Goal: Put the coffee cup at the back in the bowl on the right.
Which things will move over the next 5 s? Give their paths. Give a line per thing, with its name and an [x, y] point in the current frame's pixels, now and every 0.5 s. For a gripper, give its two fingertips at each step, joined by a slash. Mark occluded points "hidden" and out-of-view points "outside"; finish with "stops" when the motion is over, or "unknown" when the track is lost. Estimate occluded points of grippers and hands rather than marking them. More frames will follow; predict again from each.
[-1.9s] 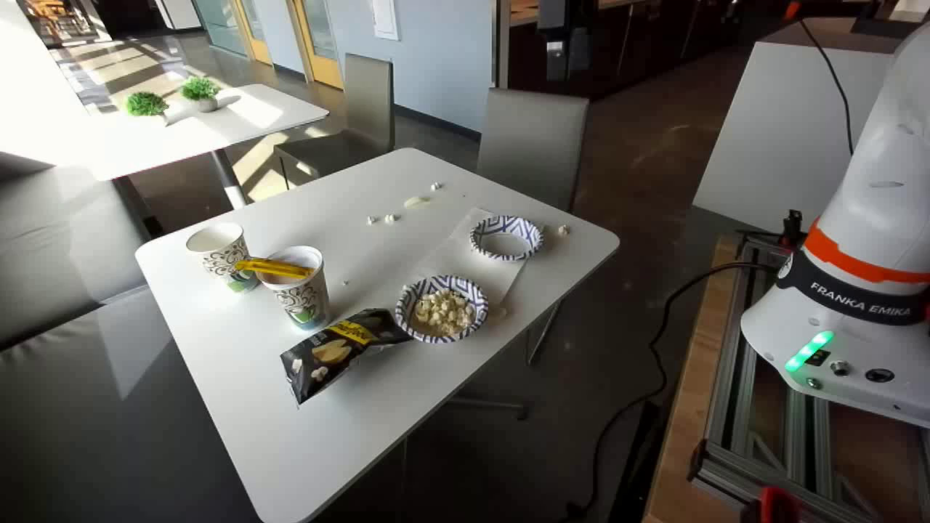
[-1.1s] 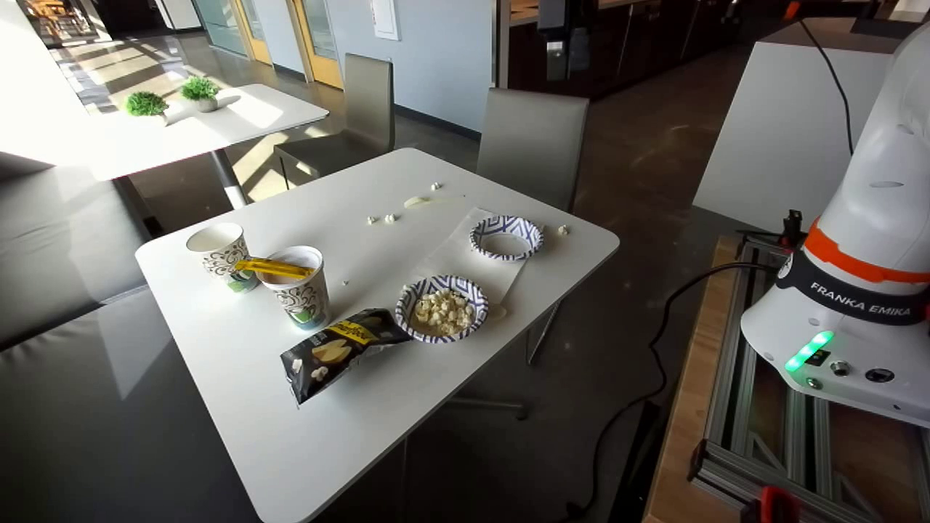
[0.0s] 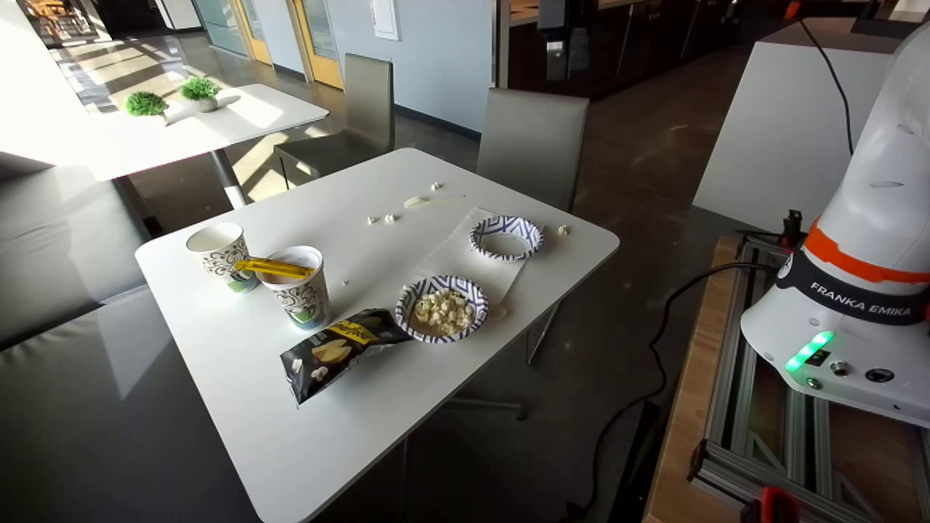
gripper: [578, 70]/[559, 81] [519, 68]/[493, 75] [431, 94]/[385, 93] [350, 113]/[289, 104] [312, 158]/[255, 164] [313, 149]/[255, 153] [292, 149]/[232, 151] [273, 182]/[214, 183] [278, 213]/[223, 217] [277, 230]/[224, 233] [264, 239]/[237, 240]

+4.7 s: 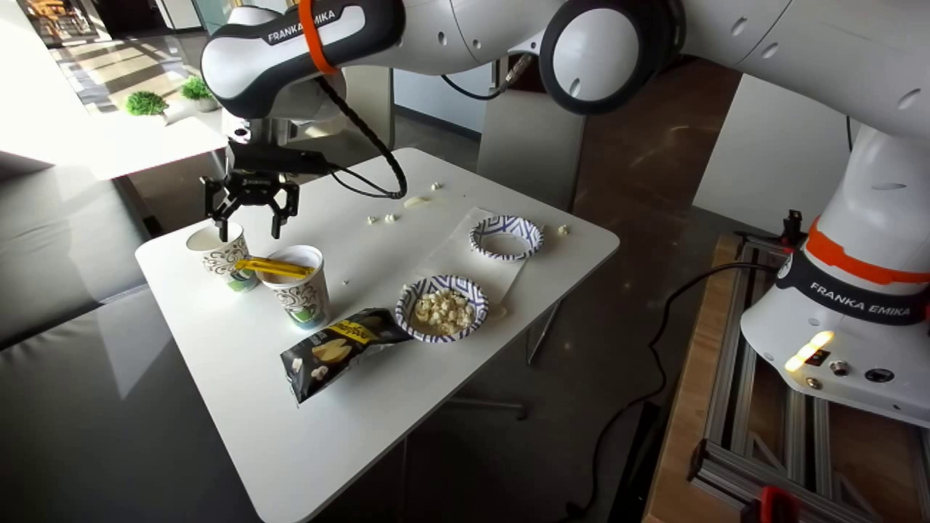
patterned paper coffee cup: [224, 257] [225, 259] [226, 260] [233, 229] [248, 186] [278, 170] [293, 167] [298, 164] [299, 159] [321, 164] [367, 177]
gripper: [276, 236]/[229, 239] [257, 238]/[240, 239] [251, 237]/[249, 237] [255, 217]/[253, 217] [263, 155]/[260, 155] [300, 145]/[298, 145] [302, 144]/[301, 144] [308, 139]/[306, 139] [310, 133]/[308, 133] [329, 140]/[326, 139] [387, 162]/[385, 161]

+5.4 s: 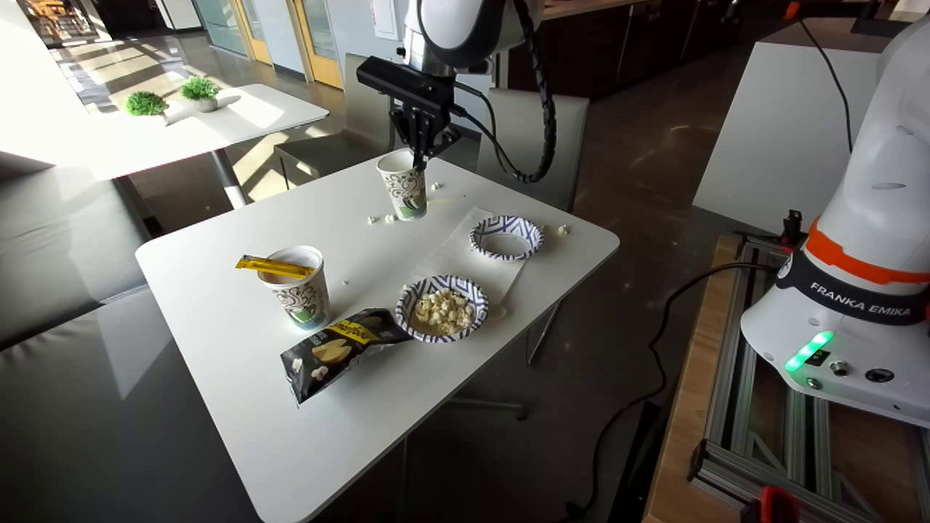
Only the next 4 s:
patterned paper coffee cup: [404, 183] [442, 192] [442, 190] [463, 198] [479, 205] [489, 211] [499, 218] [505, 220] [511, 222]
gripper: [421, 170]/[419, 169] [461, 180]/[459, 179] [460, 179]/[458, 178] [476, 188]/[475, 187] [504, 189]/[502, 188] [516, 191]/[515, 190] [520, 201]/[513, 197] [522, 187]/[492, 167] [517, 194]/[468, 177]

